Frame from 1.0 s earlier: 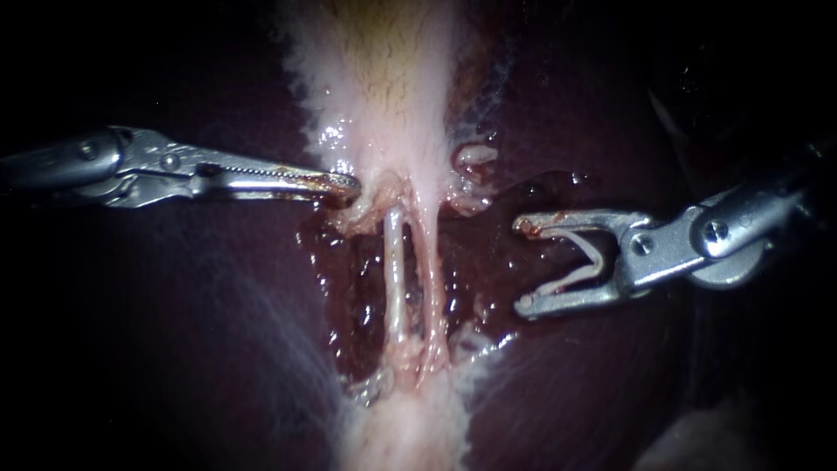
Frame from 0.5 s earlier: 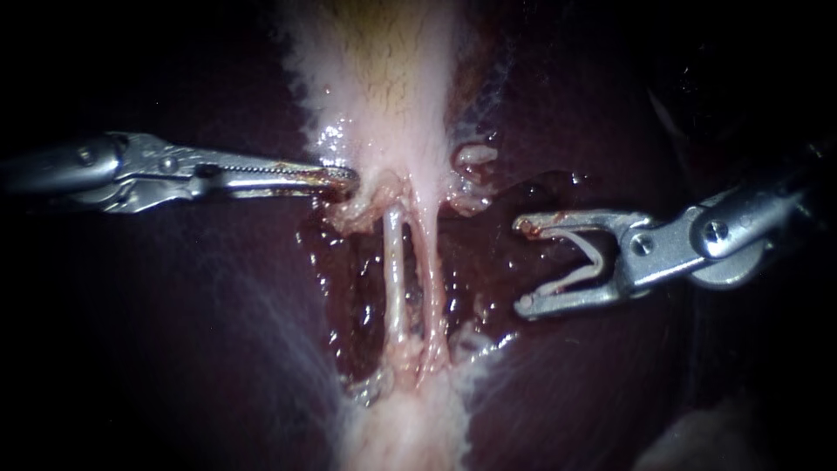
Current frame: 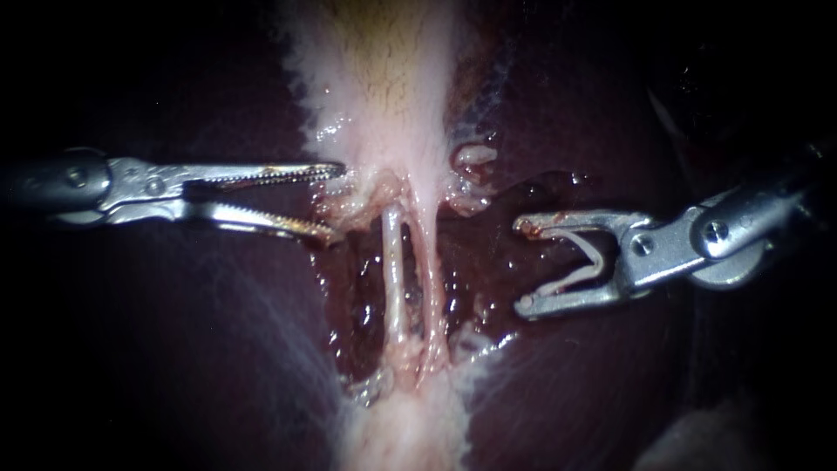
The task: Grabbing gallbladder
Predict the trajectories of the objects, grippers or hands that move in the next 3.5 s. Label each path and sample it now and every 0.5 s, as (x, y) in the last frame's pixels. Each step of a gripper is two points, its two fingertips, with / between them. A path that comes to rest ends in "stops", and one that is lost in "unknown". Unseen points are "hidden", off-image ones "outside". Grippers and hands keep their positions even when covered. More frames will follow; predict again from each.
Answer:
pale pink gallbladder: (386, 93) (386, 93) (386, 92) (386, 91) (384, 91) (384, 88) (379, 83) (369, 79)
left gripper: (344, 169)/(340, 238) (354, 164)/(347, 279) (381, 159)/(373, 268) (371, 153)/(368, 241) (369, 165)/(363, 214) (356, 165)/(354, 187) (339, 156)/(339, 169) (319, 142)/(320, 162)

